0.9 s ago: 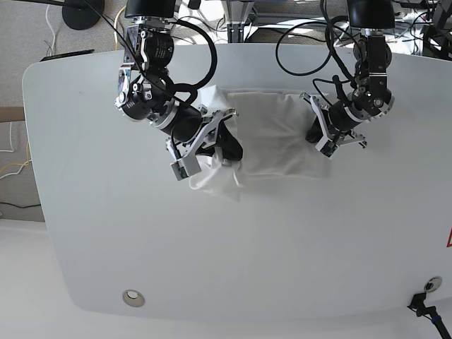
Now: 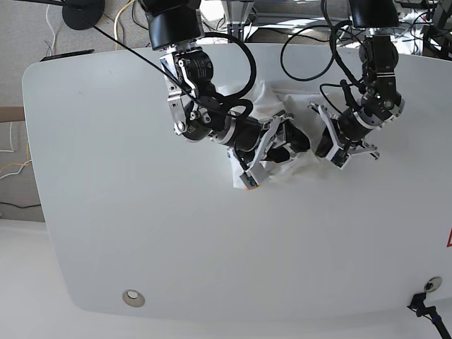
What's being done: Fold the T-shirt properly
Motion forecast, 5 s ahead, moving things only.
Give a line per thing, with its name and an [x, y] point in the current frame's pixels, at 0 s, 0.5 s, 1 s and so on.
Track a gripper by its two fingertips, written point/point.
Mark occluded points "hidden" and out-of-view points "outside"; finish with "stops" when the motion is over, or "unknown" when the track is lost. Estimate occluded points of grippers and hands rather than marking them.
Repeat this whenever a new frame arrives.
white T-shirt: [272, 134] [275, 134] [275, 134] [276, 134] [278, 134] [279, 134] [281, 140] [284, 146] [276, 150] [261, 153] [261, 153]
robot's left gripper: [324, 160]/[324, 160] [408, 189]/[382, 178] [406, 192]/[379, 181] [403, 192]/[376, 180] [389, 193]/[363, 180] [302, 148]/[294, 142] [293, 160]/[289, 156] [314, 193]/[309, 189] [309, 151]/[305, 148] [315, 161]/[311, 158] [341, 135]/[335, 133]
robot's right gripper: [305, 152]/[288, 160] [332, 171]/[312, 186] [232, 159]/[221, 168] [293, 148]/[292, 148] [275, 186]/[275, 186] [268, 191]/[268, 191] [233, 159]/[232, 159] [236, 195]/[236, 196] [251, 175]/[250, 175] [220, 179]/[220, 179] [153, 130]/[153, 130]

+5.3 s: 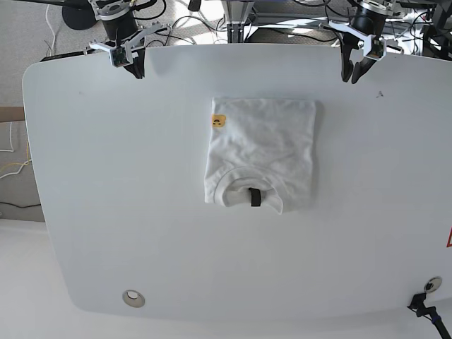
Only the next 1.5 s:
robot's left gripper: [355, 79]/[349, 77] outside [313, 1]/[308, 0] [316, 1]/[312, 0]
robot's right gripper: [141, 76]/[140, 76] outside [176, 2]/[175, 2] [185, 9]/[185, 9]

